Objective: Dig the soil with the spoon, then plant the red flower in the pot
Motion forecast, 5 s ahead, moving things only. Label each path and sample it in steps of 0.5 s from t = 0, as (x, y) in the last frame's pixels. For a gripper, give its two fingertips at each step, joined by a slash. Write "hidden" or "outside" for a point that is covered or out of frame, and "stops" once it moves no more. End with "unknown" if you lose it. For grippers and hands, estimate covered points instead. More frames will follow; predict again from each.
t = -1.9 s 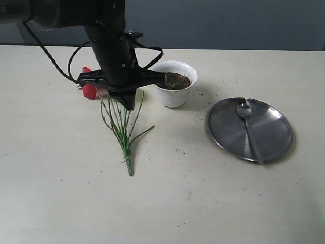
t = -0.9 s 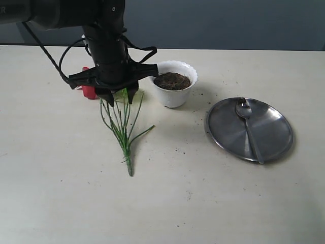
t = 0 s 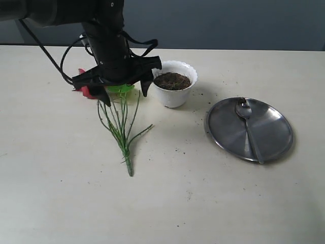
black robot gripper: (110, 107)/(145, 97) (109, 91)/(143, 81) (101, 99)/(142, 90) (93, 108)/(141, 99) (103, 107)/(150, 94) (97, 108)/(145, 98) (90, 112)/(140, 105) (91, 110)/(141, 105) (92, 110)/(141, 106) (93, 110)/(140, 109) (94, 111)/(140, 112)

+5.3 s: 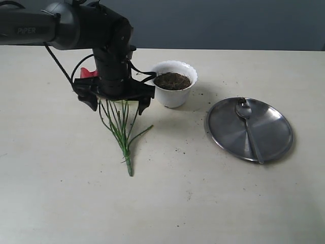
red flower with green stems: (116, 112) (115, 113) (117, 115) (117, 115) (118, 115) (119, 117) (121, 117) (122, 119) (123, 122) (124, 106) (123, 80)
black robot gripper: (95, 111)/(140, 115) (92, 110)/(137, 116) (95, 118)/(140, 121) (99, 120)/(143, 116) (99, 121)/(141, 115) (104, 125)/(137, 120) (108, 124)/(136, 119) (118, 121)/(129, 120) (123, 126)/(128, 125) (123, 105)/(127, 104) (122, 73)/(127, 72)

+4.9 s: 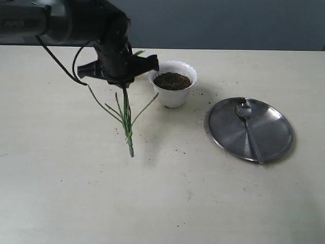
red flower with green stems: (124, 94) (122, 24) (128, 9) (133, 4) (142, 2) (156, 3) (169, 3) (154, 1) (156, 2) (161, 4) (165, 6)
black robot gripper: (122, 88)/(127, 88) (120, 9)/(125, 9) outside outside outside outside outside outside outside outside (170, 0)/(173, 1)

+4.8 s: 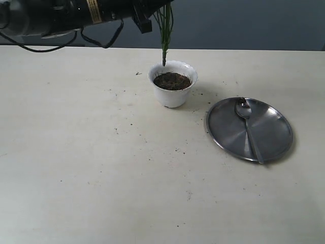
red flower with green stems: (165, 5) (166, 8) (168, 11) (168, 14) (170, 19) (172, 24) (173, 30) (173, 34) (173, 35) stops
black robot gripper: (170, 0)/(172, 0) (171, 0)/(174, 2) (173, 1)/(175, 4) (174, 4)/(176, 8) (177, 10)/(179, 14) (180, 16)/(182, 20) (180, 24)/(182, 28) (180, 29)/(182, 34) (180, 31)/(181, 35) (180, 32)/(181, 37) (178, 34)/(180, 38)

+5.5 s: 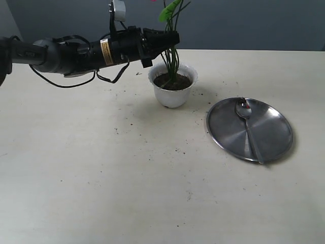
red flower with green stems: (172, 38) (172, 39) (171, 39) (171, 39) (170, 38) (168, 38) (166, 37) (172, 36) (183, 36) (195, 36) (199, 36)
black robot gripper: (177, 35)/(179, 40) (177, 36)/(179, 40) (177, 36)/(178, 41) (176, 36)/(178, 41) (176, 35)/(177, 40) (174, 35)/(175, 40) (171, 36)/(173, 40) (171, 41)/(173, 46) (172, 50)/(174, 55) (172, 58)/(175, 65) (172, 56)/(175, 63)

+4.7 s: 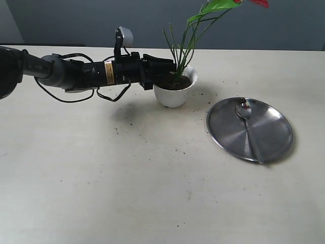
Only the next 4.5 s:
black robot gripper: (173, 62)/(176, 69) (171, 53)/(175, 60) (165, 44)/(170, 51) (157, 35)/(162, 43) outside outside outside outside outside outside

